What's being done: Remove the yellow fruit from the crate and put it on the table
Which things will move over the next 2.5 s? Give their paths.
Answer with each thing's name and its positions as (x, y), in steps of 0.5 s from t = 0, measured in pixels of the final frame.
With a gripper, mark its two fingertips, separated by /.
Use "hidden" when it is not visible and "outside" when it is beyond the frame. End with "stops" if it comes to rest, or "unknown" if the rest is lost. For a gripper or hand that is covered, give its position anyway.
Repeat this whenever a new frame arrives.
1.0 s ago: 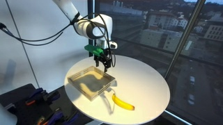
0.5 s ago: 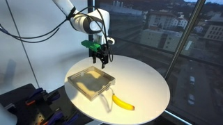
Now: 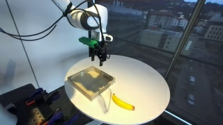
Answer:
gripper: (100, 66)/(93, 61) (98, 64)/(90, 59) (94, 61)/(87, 56) (92, 58)/(85, 54) stops

